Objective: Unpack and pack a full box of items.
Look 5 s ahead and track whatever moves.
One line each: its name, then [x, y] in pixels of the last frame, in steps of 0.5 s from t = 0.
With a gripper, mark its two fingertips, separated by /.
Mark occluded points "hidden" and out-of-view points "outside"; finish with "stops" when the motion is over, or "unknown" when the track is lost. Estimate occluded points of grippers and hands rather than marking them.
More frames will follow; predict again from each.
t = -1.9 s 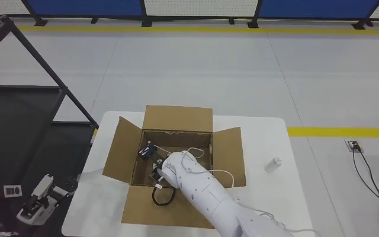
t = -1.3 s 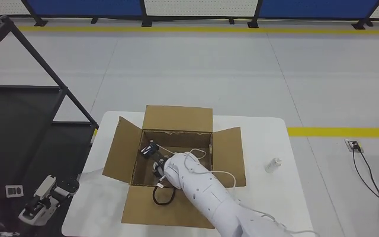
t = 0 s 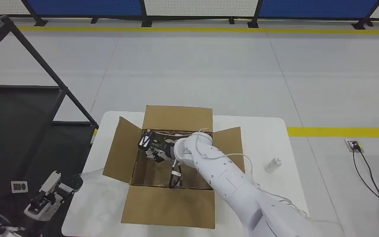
large perforated metal cylinder: [152, 152] [149, 150] [149, 147] [164, 141] [204, 157] [244, 172] [268, 182] [270, 182] hidden hidden hidden
robot's left gripper: [77, 176]/[55, 174] [79, 176]/[57, 173] [76, 176]/[52, 173] [90, 175]/[72, 172] [106, 174]/[94, 171] [108, 172]/[98, 169] [103, 170]/[91, 165] [102, 169]/[90, 165] [83, 163]/[62, 158] [63, 167]/[30, 164] [63, 167]/[30, 164]
robot's right gripper: [148, 156]/[154, 145] [148, 155]/[153, 143] [143, 151]/[149, 139] [162, 147]/[170, 133] [254, 156]/[271, 149] [260, 183]/[272, 179] [262, 183]/[274, 181] [258, 182]/[285, 179] [254, 162]/[299, 144] [175, 153]/[202, 120] [159, 167]/[180, 137]

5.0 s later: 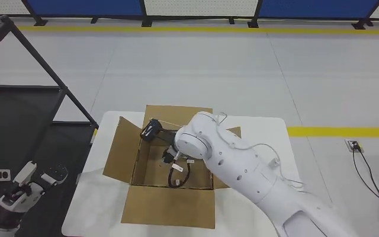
open cardboard box: [174, 162] [174, 162] [174, 162] [174, 162] [174, 167] [174, 172] [171, 174] stops
robot's left gripper: [63, 167]/[30, 164] [65, 165]/[36, 161] [81, 164]/[63, 159] [81, 163]/[63, 158] [83, 165]/[64, 161] [86, 166]/[69, 163] [89, 166]/[73, 164] [90, 167]/[74, 164] [93, 167]/[79, 165] [90, 166]/[75, 164] [89, 167]/[74, 166]
robot's right gripper: [159, 167]/[180, 137] [161, 167]/[181, 138] [166, 178]/[185, 152] [168, 190]/[188, 164] [172, 200]/[191, 175] [175, 205]/[194, 180] [182, 195]/[188, 187] [182, 185]/[186, 180] [185, 181]/[191, 173] [182, 185]/[191, 170] [183, 186]/[189, 176]

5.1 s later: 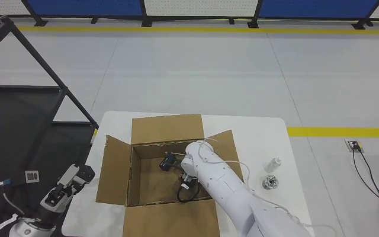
small metal ring: hidden hidden hidden hidden hidden hidden hidden [157, 160] [187, 167] [224, 166] [264, 177]
robot's left gripper: [89, 168]/[74, 167] [87, 170]/[72, 171] [84, 172]/[69, 174] [82, 174]/[66, 178] [84, 176]/[69, 183] [81, 177]/[67, 185] [81, 177]/[67, 184] [75, 185]/[59, 193] [79, 189]/[63, 199] [79, 188]/[64, 197] [93, 187]/[83, 197]
robot's right gripper: [183, 186]/[189, 175] [179, 185]/[187, 172] [179, 186]/[185, 175] [172, 179]/[176, 173] [163, 172]/[165, 165] [156, 167]/[157, 159] [155, 167]/[156, 159] [149, 164]/[152, 155] [196, 170]/[202, 160] [199, 167]/[206, 158] [272, 183]/[280, 176]

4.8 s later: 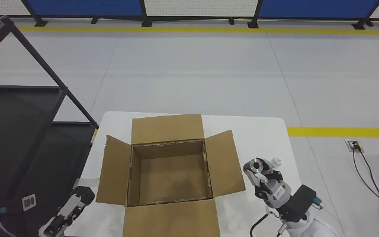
small metal ring: [256, 165] [277, 194] [271, 194] [272, 196] stops
robot's left gripper: [88, 188]/[76, 198] [97, 187]/[88, 197] [97, 188]/[88, 198] [97, 188]/[88, 198] [97, 188]/[88, 198] [97, 188]/[88, 198] [97, 188]/[88, 198] [97, 188]/[88, 198] [97, 188]/[88, 198] [97, 187]/[88, 197] [99, 205]/[92, 217]
robot's right gripper: [246, 168]/[254, 160] [270, 194]/[277, 189] [263, 194]/[269, 189] [266, 197]/[272, 193] [265, 198]/[271, 195] [263, 200]/[275, 193] [266, 204]/[279, 195] [267, 203]/[276, 197] [268, 205]/[282, 196] [250, 226]/[259, 212] [238, 235]/[246, 218]

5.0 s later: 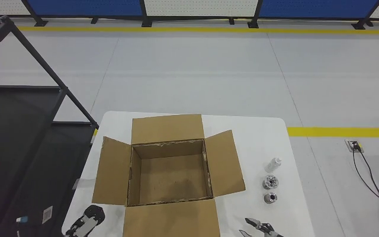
open cardboard box: [169, 174] [169, 174] [169, 173] [168, 171] [167, 168] [166, 162] stops
small metal ring: [271, 198] [271, 198] [271, 198] [271, 198] [271, 198] [271, 198] [271, 198] [271, 198] [272, 197] [266, 191] [261, 185]
robot's left gripper: [100, 208]/[93, 221] [110, 232]/[108, 235] [126, 229]/[129, 227] [130, 226]/[130, 226] [123, 212]/[123, 212] [120, 202]/[120, 201] [104, 207]/[102, 201] [94, 209]/[89, 207] [93, 209]/[89, 208] [92, 208]/[87, 205] [83, 205]/[72, 202]
robot's right gripper: [239, 234]/[246, 217] [243, 226]/[251, 210] [251, 225]/[259, 211] [252, 222]/[259, 209] [254, 223]/[261, 209] [256, 225]/[266, 208] [263, 215]/[286, 196] [264, 205]/[284, 192] [266, 199]/[276, 193] [267, 198]/[273, 193] [256, 188]/[262, 182]

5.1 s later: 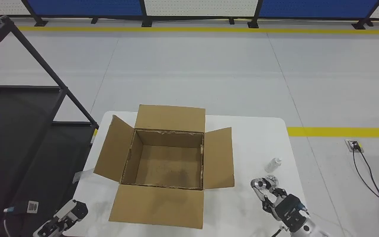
small metal ring: [260, 184] [242, 177] [224, 169] [213, 164] hidden hidden hidden hidden hidden hidden hidden
robot's left gripper: [83, 205]/[72, 202] [83, 205]/[72, 202] [83, 205]/[72, 202] [83, 205]/[72, 202] [83, 205]/[72, 202] [83, 205]/[72, 202] [83, 205]/[72, 202] [83, 205]/[72, 202] [83, 205]/[72, 202] [91, 208]/[84, 204] [95, 209]/[92, 204]
robot's right gripper: [254, 186]/[260, 180] [238, 169]/[246, 163] [208, 167]/[214, 159] [208, 167]/[214, 159] [171, 160]/[176, 153] [151, 143]/[156, 137] [150, 143]/[156, 137] [154, 155]/[159, 150] [156, 157]/[160, 152] stops

